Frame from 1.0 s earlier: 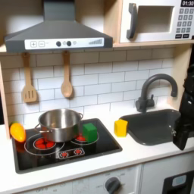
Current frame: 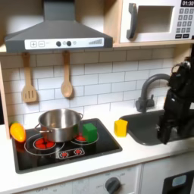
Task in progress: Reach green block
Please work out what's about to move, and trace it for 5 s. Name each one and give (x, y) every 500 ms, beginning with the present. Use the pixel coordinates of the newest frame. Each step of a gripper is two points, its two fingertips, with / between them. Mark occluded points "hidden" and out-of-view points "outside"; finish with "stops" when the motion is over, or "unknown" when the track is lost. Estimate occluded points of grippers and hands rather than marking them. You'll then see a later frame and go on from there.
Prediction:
gripper: (162, 140)/(178, 136) (144, 134)/(160, 130) (126, 128)/(142, 124) (114, 123)/(129, 119) (104, 120)/(119, 116) (94, 119)/(109, 115) (89, 120)/(103, 117) (86, 124)/(100, 120) (84, 127)/(97, 123) (82, 131)/(96, 127) (82, 132)/(95, 128)

